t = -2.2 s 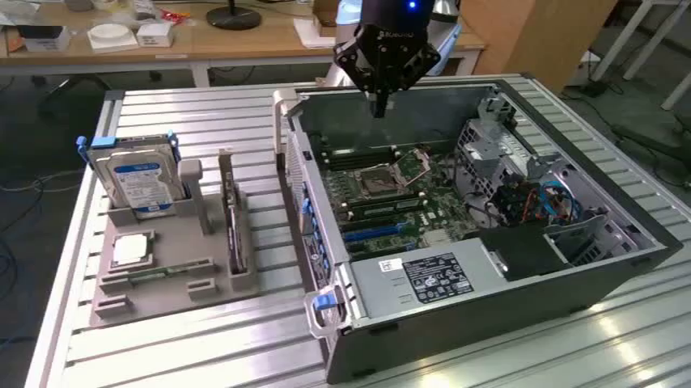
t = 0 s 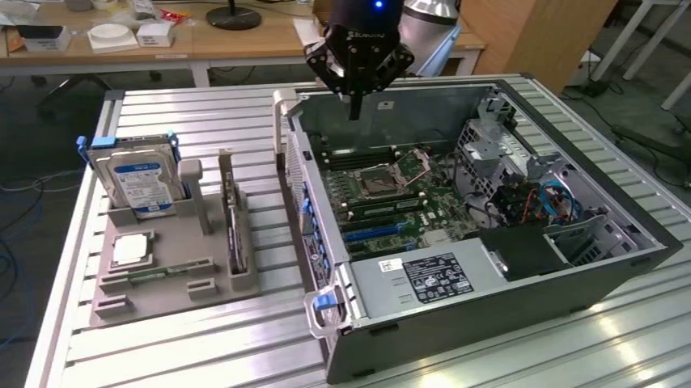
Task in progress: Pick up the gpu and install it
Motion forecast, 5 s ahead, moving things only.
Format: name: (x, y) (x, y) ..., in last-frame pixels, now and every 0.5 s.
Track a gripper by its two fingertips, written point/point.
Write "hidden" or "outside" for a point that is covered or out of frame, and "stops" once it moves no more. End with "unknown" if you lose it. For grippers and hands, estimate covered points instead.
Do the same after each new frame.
gripper: (352, 117)/(352, 117) (339, 118)/(339, 118) (323, 120)/(323, 120) (311, 121)/(311, 121) (295, 123)/(295, 123) (281, 125)/(281, 125) (267, 126)/(267, 126) (254, 128)/(254, 128) (243, 130)/(243, 130) (231, 132)/(231, 132) (219, 134)/(218, 134)

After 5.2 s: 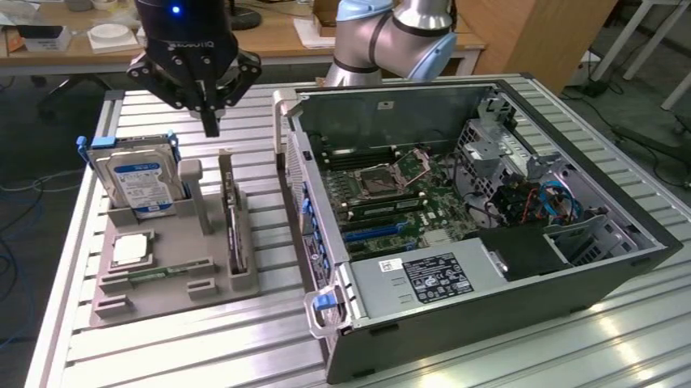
gripper: (213, 134)/(213, 134) (206, 136)/(206, 136) (206, 136)/(206, 136) (206, 136)/(206, 136) (206, 136)/(205, 136) (217, 135)/(194, 136) (224, 134)/(186, 136) (224, 136)/(186, 140) (225, 144)/(187, 148) (226, 150)/(189, 154) (228, 155)/(190, 159)

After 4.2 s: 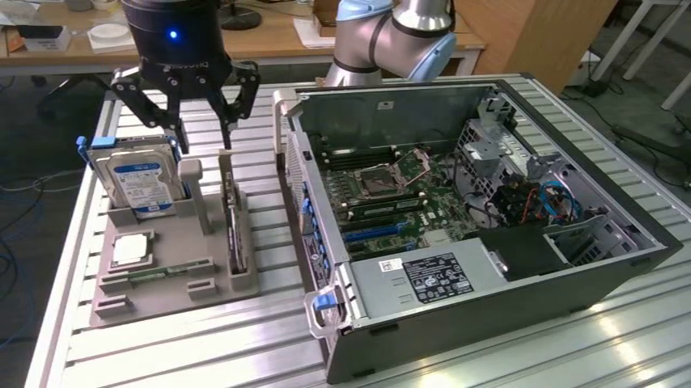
gripper: (226, 147)/(188, 151) (227, 152)/(190, 156) (228, 158)/(191, 162) (229, 166)/(192, 170) (230, 173)/(193, 178) (231, 177)/(195, 183) (232, 182)/(196, 188) (233, 187)/(198, 193) (237, 190)/(202, 196) (239, 194)/(204, 200) (240, 201)/(206, 207)

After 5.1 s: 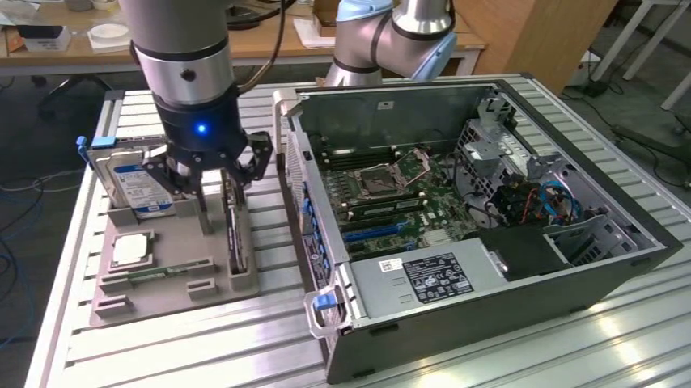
gripper: (240, 202)/(206, 208) (243, 207)/(209, 214) (245, 212)/(212, 219) (247, 216)/(214, 223) (248, 220)/(216, 227) (249, 224)/(218, 231) (250, 228)/(219, 235) (251, 232)/(220, 238) (251, 234)/(220, 240) (251, 233)/(220, 239) (250, 228)/(220, 235)

